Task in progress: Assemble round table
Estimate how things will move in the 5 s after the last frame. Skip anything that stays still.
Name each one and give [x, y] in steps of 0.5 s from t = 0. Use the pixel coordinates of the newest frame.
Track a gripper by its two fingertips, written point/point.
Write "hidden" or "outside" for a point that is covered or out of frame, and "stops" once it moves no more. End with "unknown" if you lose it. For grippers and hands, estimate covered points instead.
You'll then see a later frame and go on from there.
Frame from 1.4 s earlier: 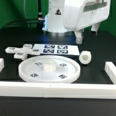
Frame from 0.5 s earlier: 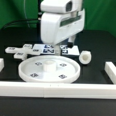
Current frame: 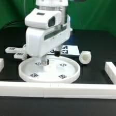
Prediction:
white round tabletop: [49, 69] [50, 69] [50, 69] [50, 69] [59, 71] [68, 72] [73, 73] [77, 73] stops
white cylindrical table leg: [85, 57] [85, 57] [85, 57] [85, 57] [86, 57] [87, 56] stops
gripper: [46, 65]/[56, 57] [44, 72]/[54, 64] [47, 71]/[53, 65] [47, 71]/[53, 65] [57, 73]/[62, 67] [67, 74]/[71, 68] [76, 75]/[80, 70] [75, 75]/[79, 70] [72, 69]/[80, 61] [81, 50]/[94, 47] [91, 51]/[103, 48]

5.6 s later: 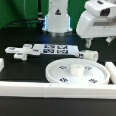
white cylindrical table leg: [87, 56] [87, 56] [87, 56] [87, 56] [87, 55] [87, 52] [87, 49] [87, 44] [86, 43] [85, 40] [84, 40]
gripper: [89, 48]/[103, 46] [86, 49]/[100, 47] [84, 53]/[97, 50] [84, 57]/[97, 54] [85, 58]/[95, 55] [86, 57]/[94, 55] [85, 47]/[93, 43] [86, 47]/[94, 43] [83, 42]/[92, 39] [83, 41]/[93, 39] [80, 38]/[90, 36]

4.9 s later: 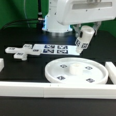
white cylindrical table leg: [85, 39] [81, 43] [76, 43] [80, 45] [79, 47] [79, 50] [79, 51] [81, 53] [79, 55] [78, 55] [77, 55]
gripper: [81, 37]/[91, 35] [75, 39]/[85, 38] [70, 39]/[82, 38] [75, 40]/[87, 39] [74, 42]/[86, 42] [74, 45]/[86, 44] [75, 46]/[86, 45] [76, 49]/[88, 47] [74, 51]/[85, 50] [68, 48]/[86, 47] [64, 42]/[83, 41]

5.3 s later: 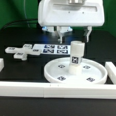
white round tabletop: [76, 72] [75, 72] [74, 72] [74, 72] [75, 72] [77, 72] [78, 72] stops
white cylindrical table leg: [77, 55] [77, 55] [77, 55] [76, 55] [76, 55] [78, 55] [79, 56] stops
gripper: [64, 43]/[83, 42] [70, 43]/[89, 41] [69, 48]/[86, 45] [68, 51]/[85, 48] [71, 51]/[82, 49] [72, 50]/[85, 50] [74, 50]/[86, 51] [76, 50]/[85, 52] [77, 50]/[83, 53] [75, 49]/[85, 54] [71, 50]/[89, 53]

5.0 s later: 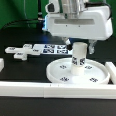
gripper: [71, 50]/[89, 53] [73, 50]/[95, 50] [72, 52]/[93, 50] [73, 54]/[90, 50] [77, 55]/[87, 50] [79, 56]/[82, 49] [82, 57]/[79, 50] [85, 57]/[75, 50] [82, 56]/[74, 51] [81, 56]/[74, 52] [77, 56]/[77, 52]

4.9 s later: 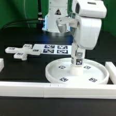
gripper: [78, 56]/[76, 52] [74, 55]/[79, 51] [72, 55]/[81, 52] [72, 54]/[85, 53] [73, 53]/[86, 54] [74, 52]/[85, 55] [77, 52]/[84, 56] [76, 51]/[91, 57] [73, 53]/[93, 55] [70, 55]/[91, 53] [70, 56]/[89, 53]

